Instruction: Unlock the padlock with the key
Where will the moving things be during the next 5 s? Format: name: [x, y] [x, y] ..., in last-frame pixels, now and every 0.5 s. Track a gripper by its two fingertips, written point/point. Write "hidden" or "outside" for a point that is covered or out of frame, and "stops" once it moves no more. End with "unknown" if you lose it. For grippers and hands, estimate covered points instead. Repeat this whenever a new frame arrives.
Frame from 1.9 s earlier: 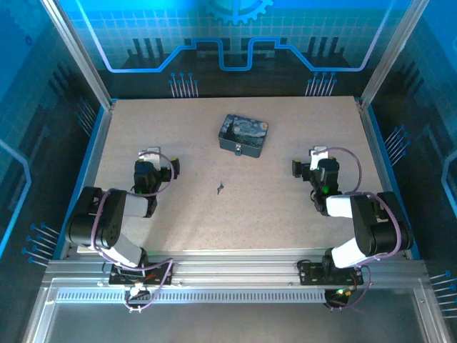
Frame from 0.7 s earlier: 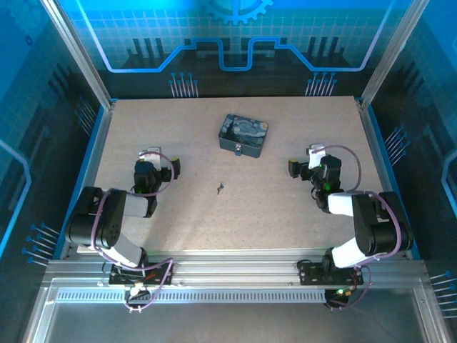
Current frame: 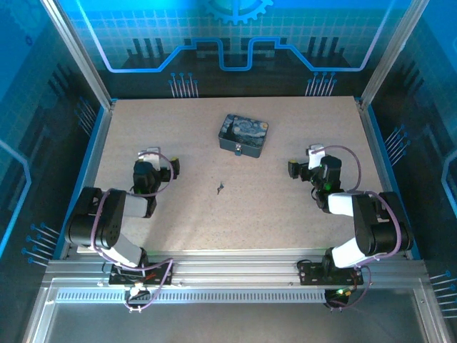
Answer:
robot's left gripper: [149, 159]/[173, 159] [153, 148]/[176, 146] [197, 185]/[212, 187] [212, 187]/[221, 190] [218, 183]/[224, 186] [217, 186]/[222, 189] [217, 188]/[219, 189] [219, 188]/[219, 188] [222, 190]/[222, 190] stops
robot's right gripper: [293, 161]/[316, 156] [296, 146]/[318, 144] [247, 178]/[263, 174] [242, 183]/[251, 181] [254, 182]/[261, 182] [253, 182]/[261, 182] [253, 182]/[261, 182] [253, 181]/[260, 182] [249, 180]/[255, 181] [248, 182]/[254, 183] [249, 184]/[255, 185]

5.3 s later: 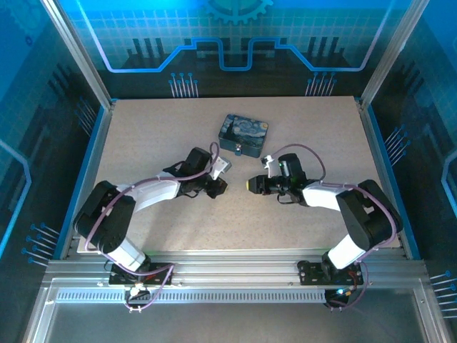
robot's left gripper: [226, 187]/[226, 187] [228, 184]/[228, 184] [227, 187]/[227, 187] [227, 186]/[227, 186] [226, 186]/[226, 186] [227, 186]/[227, 186] [226, 186]/[226, 186] [219, 179]/[223, 180] [213, 184]/[220, 188] [220, 182]/[223, 181] [223, 187]/[226, 185]
robot's right gripper: [247, 184]/[253, 183] [237, 189]/[242, 183] [232, 190]/[237, 183] [229, 192]/[234, 184] [229, 191]/[233, 183] [228, 189]/[233, 182] [230, 187]/[230, 187] [233, 186]/[233, 186] [230, 190]/[230, 190] [231, 187]/[231, 187] [231, 185]/[231, 185]

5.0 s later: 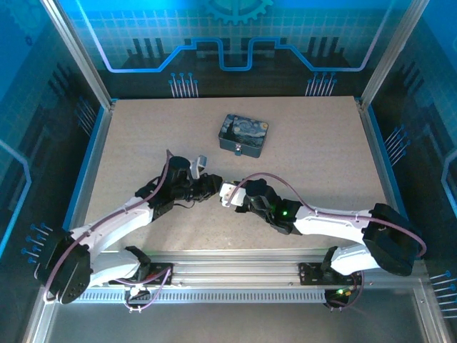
small metal key: [224, 182] [224, 185] [226, 178] [227, 173] [226, 171] [225, 169] [224, 165] [224, 162] hidden [229, 202] [226, 204]
robot's left gripper: [223, 187]/[226, 185] [226, 185]/[226, 185] [222, 179]/[222, 179] [222, 170]/[222, 170] [221, 169]/[221, 169] [221, 169]/[221, 169] [219, 170]/[221, 170] [190, 175]/[199, 176] [193, 181]/[202, 186] [218, 196]/[223, 206] [226, 200]/[226, 203]
robot's right gripper: [231, 185]/[231, 185] [231, 186]/[232, 185] [248, 170]/[256, 163] [235, 170]/[239, 169] [231, 168]/[234, 168] [229, 170]/[230, 170] [228, 168]/[228, 168] [223, 193]/[223, 193] [235, 196]/[235, 196] [229, 199]/[229, 199] [227, 198]/[227, 198]

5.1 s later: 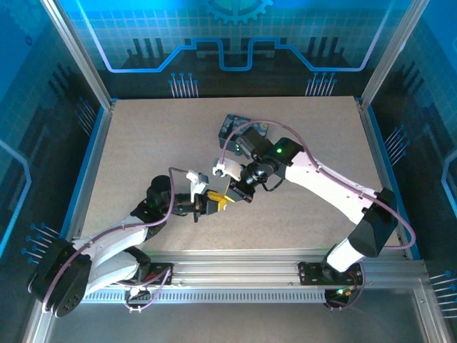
small metal key: [226, 204] [225, 199] [225, 193] [224, 187] [224, 182] [224, 178] [223, 176] [223, 175] [222, 174] [220, 174] [211, 179]
robot's left gripper: [226, 201]/[226, 201] [225, 196]/[225, 196] [226, 189]/[226, 189] [224, 183]/[224, 183] [221, 182]/[223, 187] [216, 179]/[219, 183] [220, 175]/[221, 178] [221, 175]/[222, 177] [222, 174]/[222, 176] [222, 176]/[222, 176] [207, 183]/[207, 183]
robot's right gripper: [227, 197]/[227, 197] [232, 181]/[240, 174] [220, 176]/[225, 171] [221, 177]/[222, 175] [221, 175]/[221, 175] [225, 171]/[225, 171] [224, 170]/[224, 170] [224, 169]/[224, 169] [223, 169]/[223, 169] [223, 169]/[225, 168] [228, 159]/[242, 158]

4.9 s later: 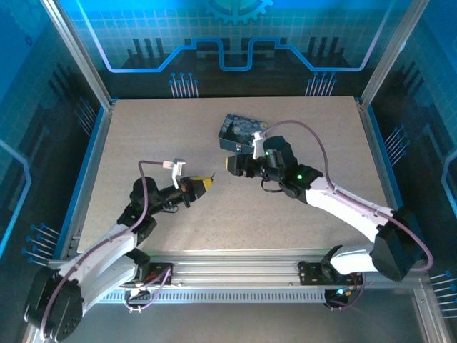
small metal key: [212, 178] [209, 184] [205, 189] [202, 195] [204, 196] [204, 195] [202, 196] [200, 198] [199, 200] stops
blue painted tin box: [243, 135] [243, 135] [243, 135] [243, 135] [243, 135] [243, 135] [241, 140] [243, 154] stops
small padlock: [238, 151] hidden hidden hidden [238, 151] [238, 151] [238, 156] [242, 171] [243, 174] hidden hidden
robot's left gripper: [210, 180]/[210, 180] [202, 190]/[202, 190] [200, 195]/[200, 195] [200, 197]/[200, 197] [202, 198]/[202, 198] [202, 198]/[202, 198] [200, 198]/[200, 198] [198, 201]/[198, 201] [197, 202]/[197, 202] stops
robot's right gripper: [228, 161]/[240, 159] [227, 160]/[241, 158] [234, 156]/[244, 156] [232, 154]/[243, 154] [230, 103]/[244, 104] [233, 114]/[245, 116] [227, 121]/[238, 120] [226, 139]/[237, 137] [230, 157]/[245, 153] [237, 179]/[246, 178] [238, 178]/[249, 178]

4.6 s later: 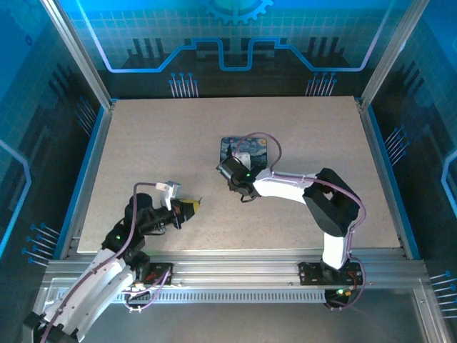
small metal key: [200, 201] [201, 202] [201, 202] [201, 202] [206, 202] [220, 198] [231, 189] [226, 182] [230, 182] stops
robot's left gripper: [197, 203]/[197, 203] [198, 205]/[198, 205] [198, 205]/[198, 205] [198, 205]/[198, 205] [201, 204]/[201, 204] [218, 201]/[218, 201] [228, 193]/[228, 193] [224, 184]/[224, 184] [228, 184]/[228, 184] stops
robot's right gripper: [236, 179]/[246, 178] [238, 177]/[248, 177] [238, 174]/[247, 174] [242, 173]/[246, 174] [238, 175]/[242, 175] [234, 174]/[238, 174] stops

